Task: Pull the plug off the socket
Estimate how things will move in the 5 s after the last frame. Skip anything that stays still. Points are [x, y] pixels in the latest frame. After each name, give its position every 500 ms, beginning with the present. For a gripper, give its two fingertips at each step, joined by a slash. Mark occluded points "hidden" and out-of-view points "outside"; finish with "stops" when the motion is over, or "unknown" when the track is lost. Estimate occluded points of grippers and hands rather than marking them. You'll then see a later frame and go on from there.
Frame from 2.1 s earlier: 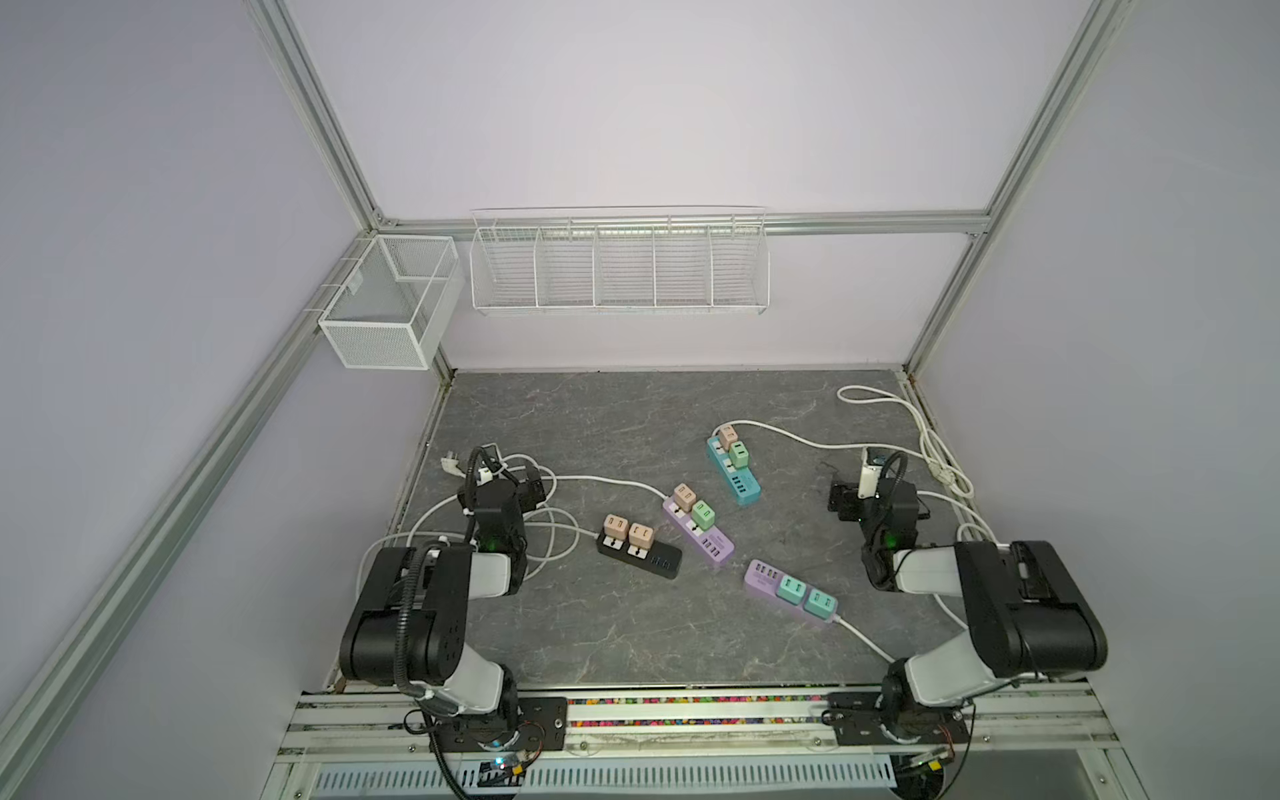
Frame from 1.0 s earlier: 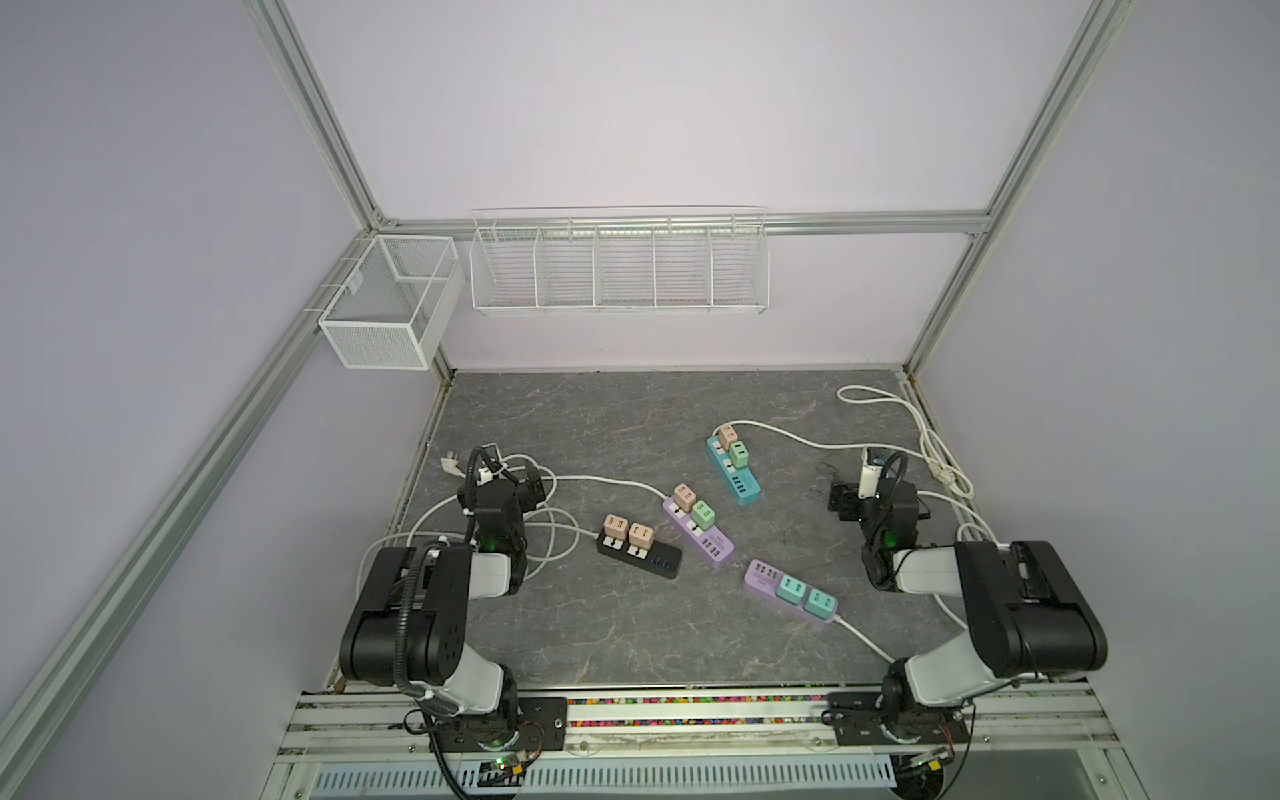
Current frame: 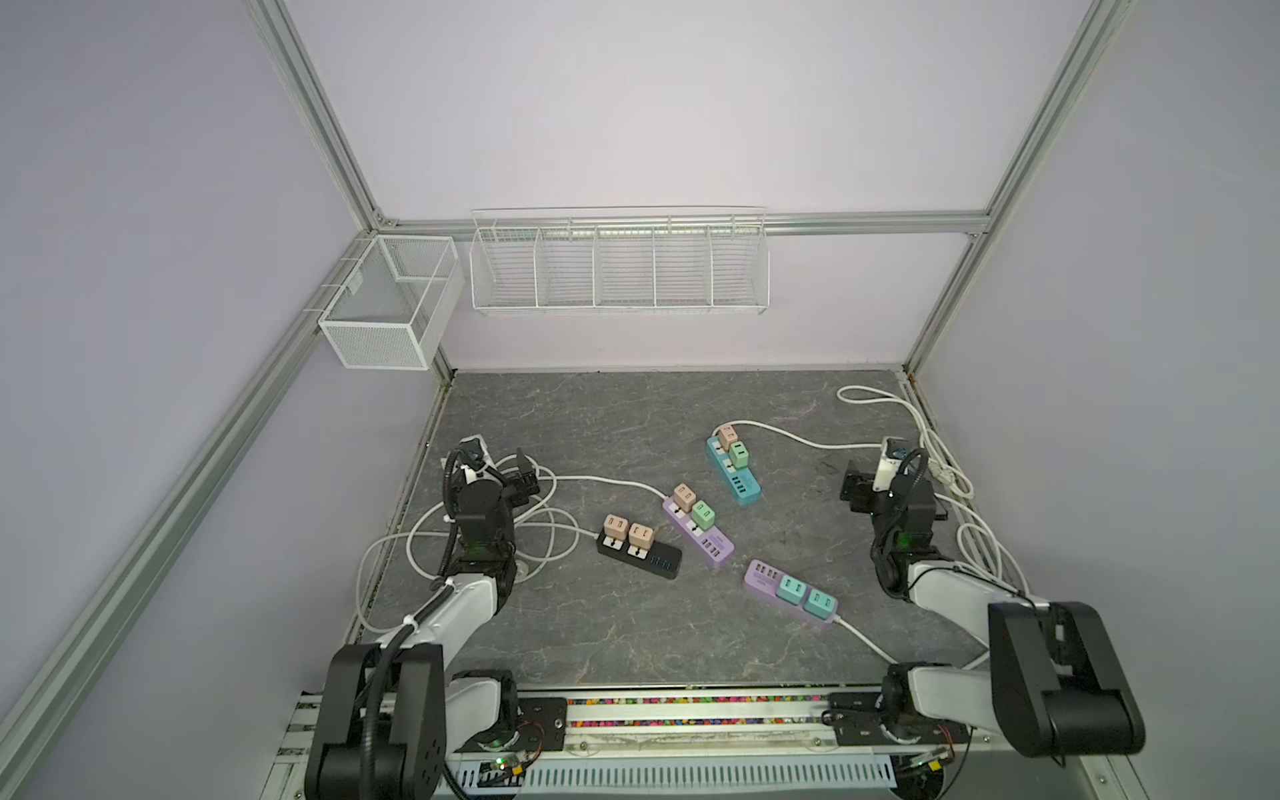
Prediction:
pink cube plug: [640, 536] [640, 536] [640, 536] [640, 536] [640, 536] [640, 536] [640, 536] [634, 543] [622, 556] stops
left gripper: [512, 458]/[530, 460] [514, 448]/[535, 477] [531, 473]/[548, 502] [551, 504]/[566, 535] [568, 539]/[583, 566] [582, 544]/[597, 568] stops
right gripper: [842, 496]/[848, 472] [846, 482]/[857, 458] [810, 498]/[808, 471] [756, 534]/[743, 503] [704, 580]/[689, 546] [674, 589]/[656, 557] [665, 589]/[647, 559] [659, 604]/[639, 575] [654, 626]/[630, 598] [642, 595]/[629, 567] [623, 579]/[623, 553]

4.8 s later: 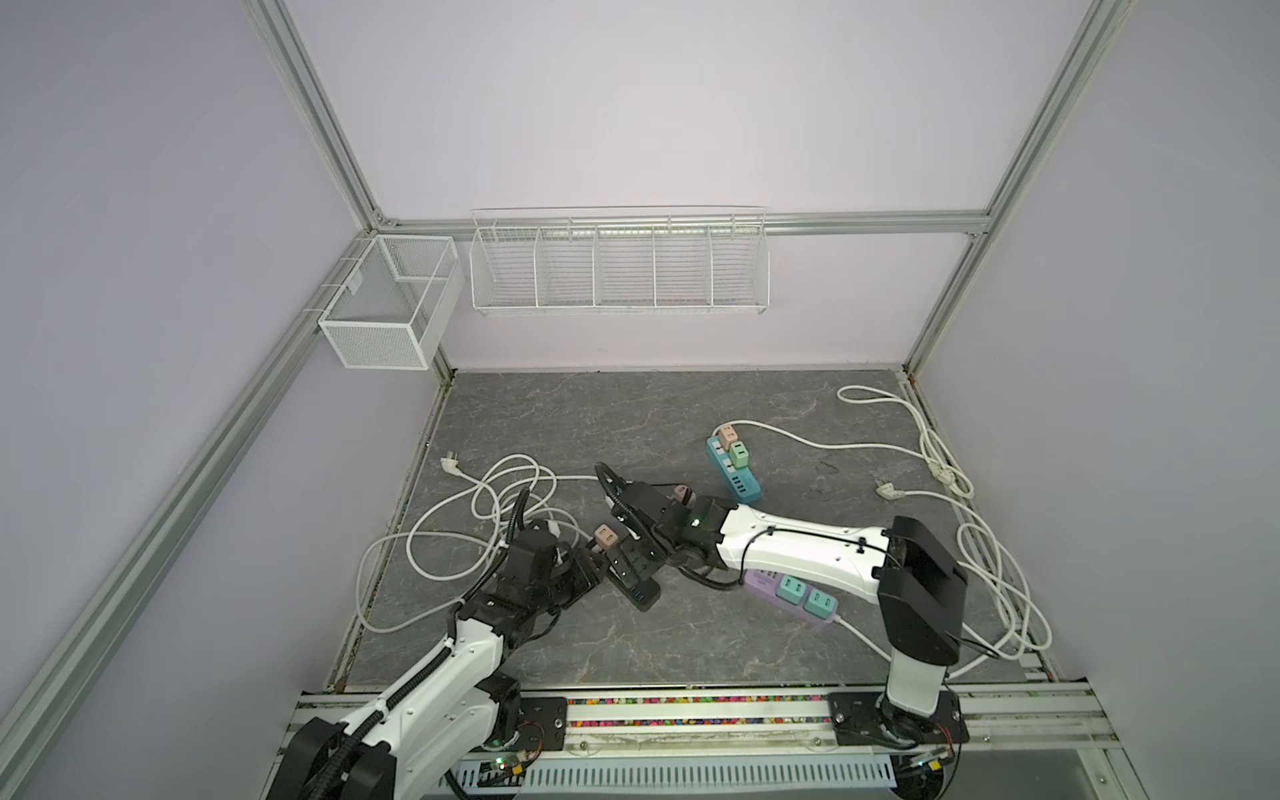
right gripper: [626, 582]/[620, 554] [618, 574]/[628, 550] [614, 569]/[632, 548] [614, 566]/[632, 548] [614, 566]/[632, 548] [614, 566]/[632, 548] [614, 566]/[632, 548] [616, 564]/[634, 546] [630, 553]/[639, 532] [637, 521]/[633, 499] [620, 514]/[616, 492]

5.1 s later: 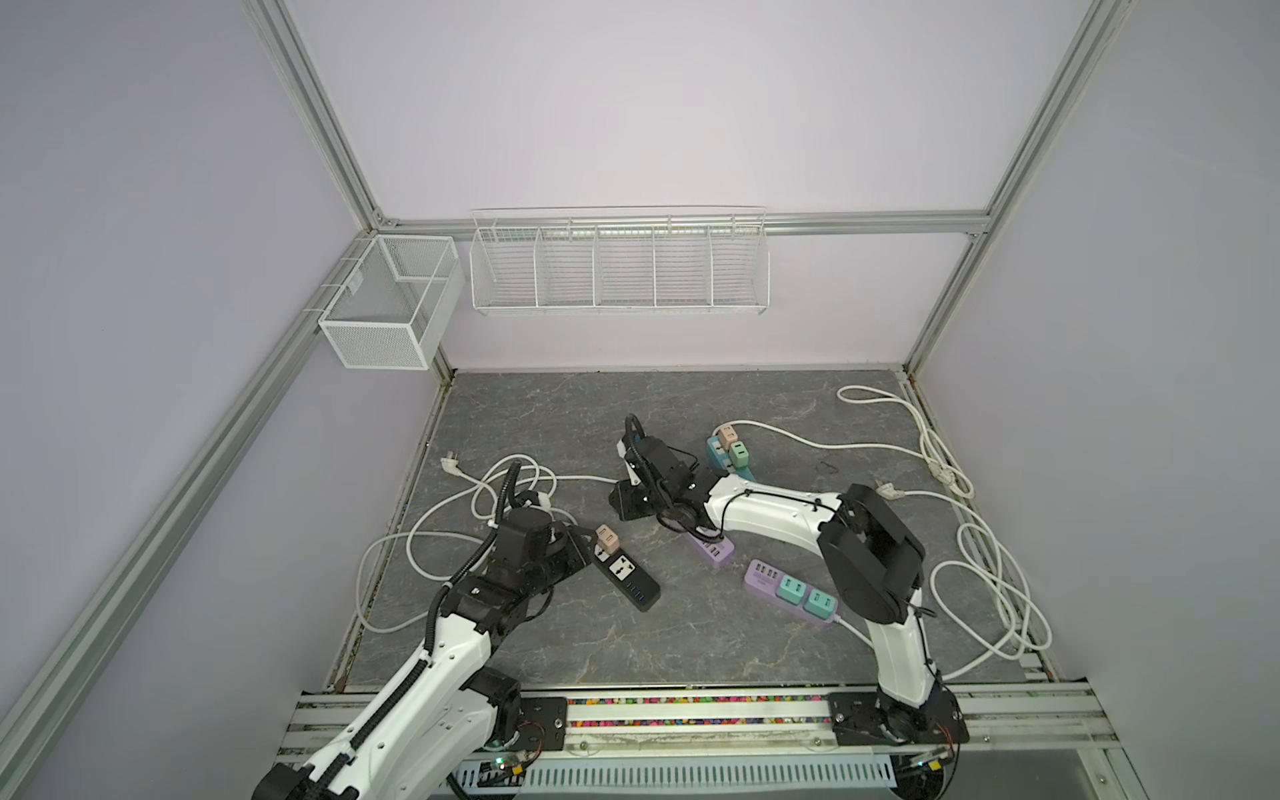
right gripper: [616, 514]/[612, 492] [606, 516]/[604, 494] [604, 516]/[602, 494] [605, 516]/[602, 489] [605, 523]/[601, 493] [604, 554]/[598, 526] [602, 558]/[600, 528] [598, 552]/[610, 528] stops

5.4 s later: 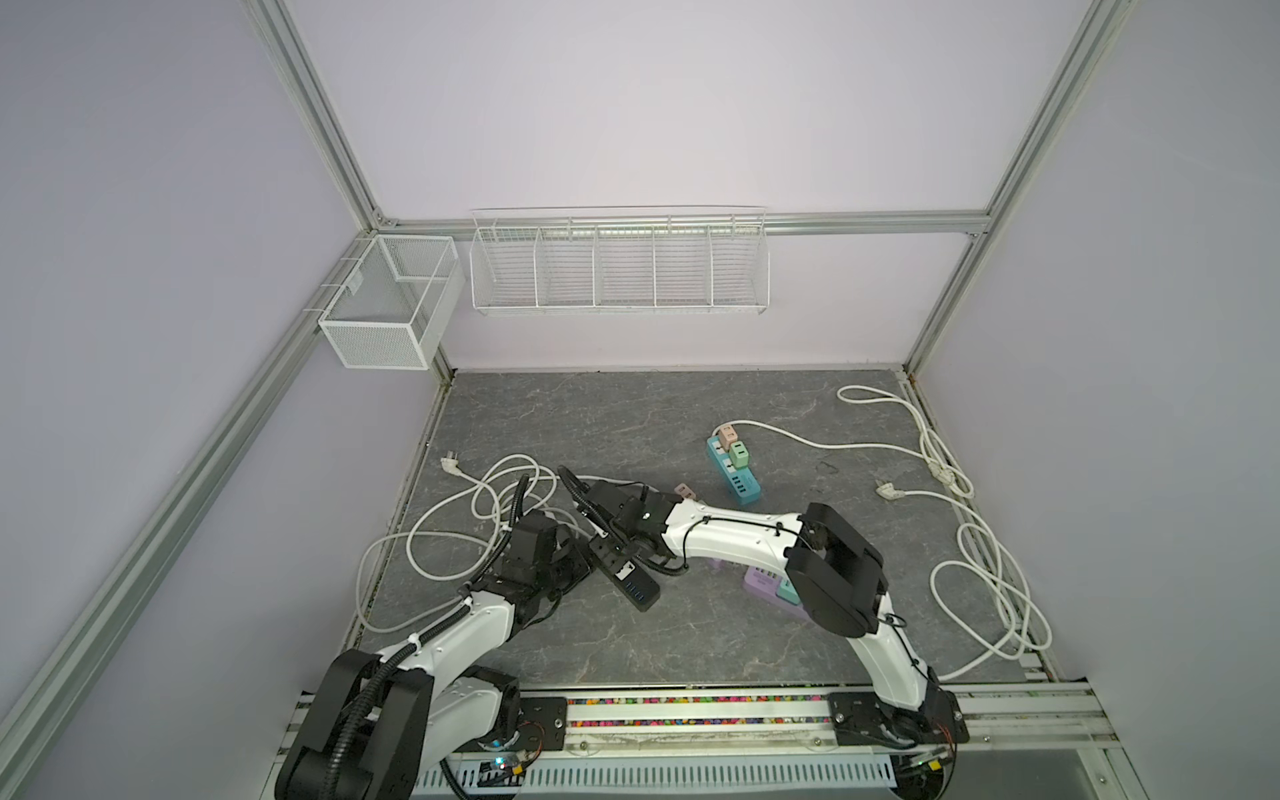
right gripper: [596, 548]/[614, 530] [596, 548]/[614, 530] [595, 549]/[613, 531] [595, 551]/[613, 533] [594, 552]/[612, 534] [596, 552]/[614, 534] [594, 552]/[612, 534] [594, 551]/[610, 532] [626, 530]/[631, 507] [640, 517]/[640, 493] [631, 520]/[629, 496]

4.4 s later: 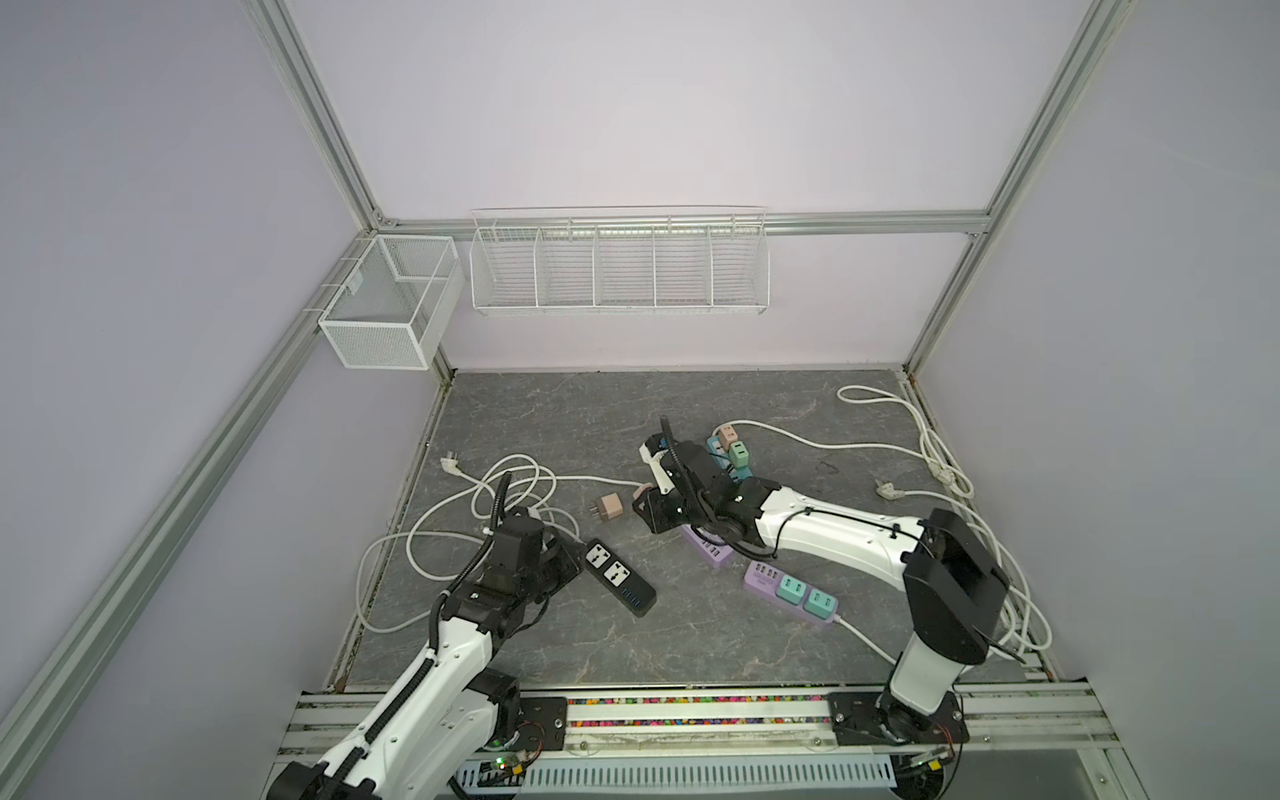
pink cube plug: [642, 498] [633, 503] [628, 508] hidden hidden hidden [624, 528] [624, 528] hidden hidden hidden
left gripper: [572, 540]/[586, 564] [570, 540]/[584, 566] [570, 542]/[584, 568] [570, 542]/[584, 568] [571, 541]/[585, 567] [574, 539]/[588, 564] [582, 533]/[596, 557] [612, 514]/[624, 538] [647, 509]/[659, 533] [665, 509]/[677, 531] [672, 510]/[684, 530]
right gripper: [642, 516]/[642, 492] [633, 519]/[631, 495] [625, 526]/[623, 502] [619, 534]/[619, 510] [616, 539]/[617, 514] [618, 539]/[616, 512] [633, 534]/[624, 504] [670, 528]/[658, 498] [700, 530]/[691, 500] stops

